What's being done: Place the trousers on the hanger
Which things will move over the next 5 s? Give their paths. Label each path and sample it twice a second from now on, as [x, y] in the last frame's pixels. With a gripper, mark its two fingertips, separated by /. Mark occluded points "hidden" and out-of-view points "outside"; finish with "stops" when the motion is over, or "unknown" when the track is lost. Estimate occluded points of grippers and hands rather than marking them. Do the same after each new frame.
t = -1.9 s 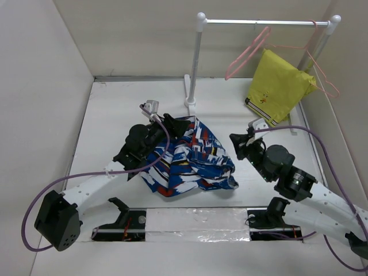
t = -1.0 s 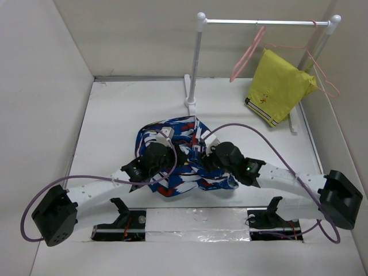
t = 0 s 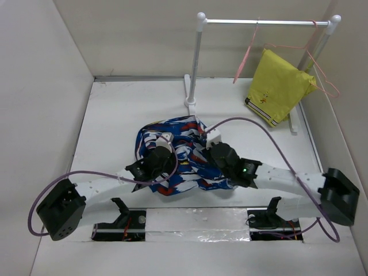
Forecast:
blue patterned trousers: [184, 155] [203, 159] [225, 155] [231, 154] [232, 154] [232, 154] [229, 151] [222, 145] [223, 151] stops
robot's left gripper: [178, 162]/[179, 162] [186, 161]/[188, 161] [216, 169]/[222, 174] [190, 146]/[202, 149] [161, 172]/[170, 169] [169, 180]/[172, 179] [162, 146]/[164, 145] [132, 96]/[134, 95] [139, 100]/[151, 96] [127, 133]/[136, 126] [132, 132]/[138, 127]
robot's right gripper: [205, 146]/[205, 146] [258, 138]/[258, 138] [289, 121]/[289, 121] [260, 114]/[260, 114] [200, 154]/[206, 148] [178, 175]/[185, 162] [187, 166]/[187, 166] [192, 172]/[192, 172] [195, 176]/[195, 176] [198, 176]/[198, 176] [199, 175]/[199, 175]

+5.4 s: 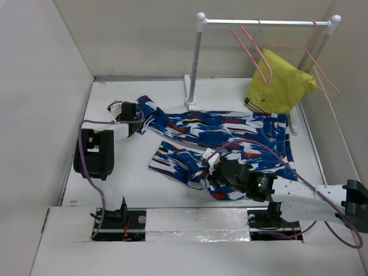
blue patterned trousers: [223, 150] [219, 149] [215, 149] [214, 149] [214, 149] [214, 149] [203, 152] [200, 153] stops
robot's left gripper: [132, 128]/[134, 126] [103, 85]/[105, 83] [113, 114]/[118, 108] [153, 152]/[160, 148] [150, 172]/[159, 166] [151, 158]/[153, 157] [91, 131]/[92, 129] [95, 140]/[97, 139] [84, 141]/[86, 140] [90, 141]/[92, 140] [88, 142]/[89, 141]
robot's right gripper: [200, 174]/[200, 174] [200, 174]/[200, 174] [204, 173]/[204, 173] [207, 169]/[207, 169] [209, 167]/[209, 167] [208, 169]/[220, 159] [230, 152]/[230, 152] [253, 143]/[265, 146] [283, 145]/[296, 155] [288, 146]/[293, 153] [288, 148]/[288, 148]

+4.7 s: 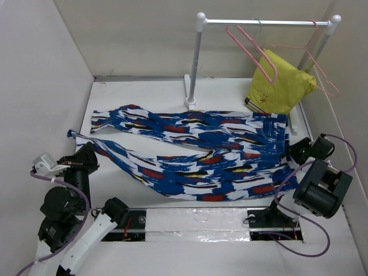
robot's right gripper: [286, 147]/[289, 150] [295, 147]/[295, 147] [306, 143]/[311, 151] [295, 168]/[298, 174] [290, 163]/[292, 166] [290, 148]/[295, 153] [298, 165]/[304, 174] [292, 168]/[297, 176] [293, 169]/[293, 169] [307, 162]/[307, 162] [321, 159]/[321, 159]

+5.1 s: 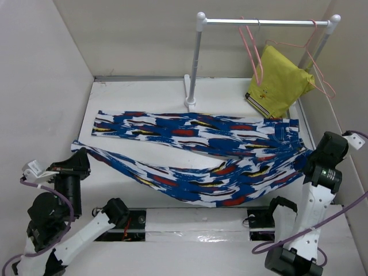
blue patterned trousers: [206, 157] [204, 147] [204, 142] [201, 136] [200, 132] [200, 131] [202, 129] stops
robot's left gripper: [82, 147]/[84, 146] [81, 143]/[82, 141] [125, 116]/[127, 115] [77, 132]/[78, 130] [83, 130]/[84, 129] [90, 119]/[91, 118] [92, 110]/[93, 108] [93, 111]/[101, 103] [100, 127]/[107, 116] [113, 145]/[118, 133] [116, 139]/[119, 128]
robot's right gripper: [322, 158]/[322, 158] [313, 134]/[313, 134] [305, 121]/[305, 121] [300, 115]/[300, 115] [299, 112]/[299, 112] [298, 111]/[298, 111] [298, 111]/[298, 111] [294, 107]/[303, 113] [296, 113]/[303, 119] [288, 123]/[294, 129] [283, 140]/[289, 151]

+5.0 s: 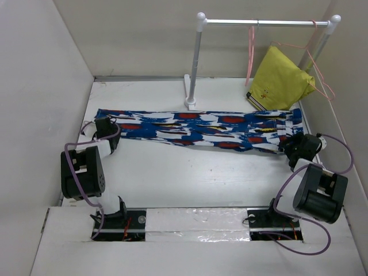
blue patterned trousers: [204, 129] [206, 130] [212, 135] [199, 148] [198, 148] [198, 148] [186, 143] [173, 139] [184, 130] [196, 137] [178, 149]
robot's left gripper: [116, 140]/[119, 129] [118, 132]/[119, 131] [111, 132]/[112, 130] [106, 140]/[110, 130] [171, 135]/[174, 133] [186, 152]/[188, 151] [185, 154]/[187, 154] [184, 157]/[186, 157] [210, 154]/[211, 154] [201, 148]/[212, 148] [122, 129]/[123, 128]
robot's right gripper: [282, 141]/[289, 152] [285, 143]/[285, 143] [295, 142]/[295, 142] [295, 147]/[304, 162] [293, 153]/[299, 165] [292, 140]/[292, 140] [227, 132]/[227, 132] [199, 111]/[199, 111] [204, 78]/[204, 78] [211, 77]/[211, 77] [156, 113]/[156, 113]

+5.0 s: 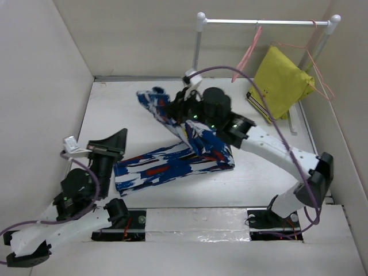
blue patterned trousers: [179, 147] [165, 169] [167, 170] [167, 167] [169, 154] [167, 148] [168, 149] [170, 152] stops
robot's left gripper: [127, 129]/[128, 128] [106, 135]/[108, 132] [158, 147]/[165, 145] [155, 164]/[160, 160] [162, 141]/[167, 137] [161, 128]/[167, 125] [157, 149]/[161, 146] [156, 155]/[160, 152] [181, 129]/[183, 129] [186, 129]/[189, 129] [188, 130]/[191, 130]
robot's right gripper: [161, 108]/[161, 108] [134, 181]/[143, 167] [200, 136]/[212, 131] [214, 140]/[215, 140] [223, 145]/[223, 145] [217, 148]/[217, 148] [214, 167]/[214, 167] [222, 154]/[228, 153] [235, 81]/[242, 79] [229, 51]/[251, 53] [229, 53]/[246, 56]

